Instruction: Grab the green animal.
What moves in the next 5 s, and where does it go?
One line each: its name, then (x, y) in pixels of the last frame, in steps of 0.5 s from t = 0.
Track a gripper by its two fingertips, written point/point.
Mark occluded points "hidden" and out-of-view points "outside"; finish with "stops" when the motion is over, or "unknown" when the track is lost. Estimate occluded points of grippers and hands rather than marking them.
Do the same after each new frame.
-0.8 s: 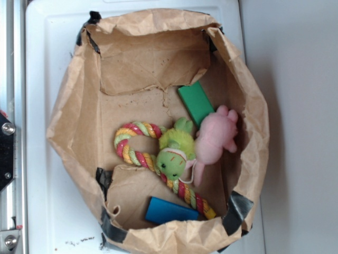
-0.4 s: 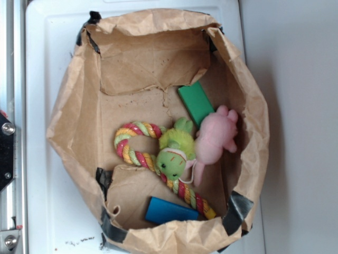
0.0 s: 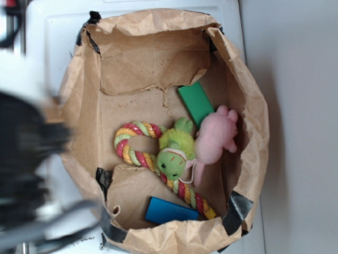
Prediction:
black robot gripper: (55, 132)/(50, 164) (143, 123)/(134, 168) (177, 122)/(161, 167) (186, 126)/(168, 164) (186, 129)/(167, 162) (188, 134)/(173, 161) (186, 135)/(172, 163) (185, 131)/(170, 164) (187, 126)/(169, 164) stops

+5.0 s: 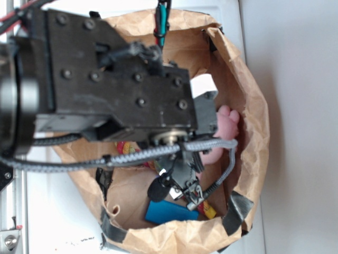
green plush animal: (175, 149) (175, 149) (175, 149) hidden hidden (176, 157) (166, 159) hidden hidden hidden hidden
black robot gripper: (187, 126)/(169, 164) (206, 125)/(189, 162) (214, 127)/(196, 161) (201, 138)/(178, 170) (195, 144)/(170, 175) (187, 147)/(164, 177) (173, 144)/(155, 176) (166, 140)/(149, 172) (156, 135)/(138, 170) (156, 128)/(136, 164) (156, 122)/(135, 159)

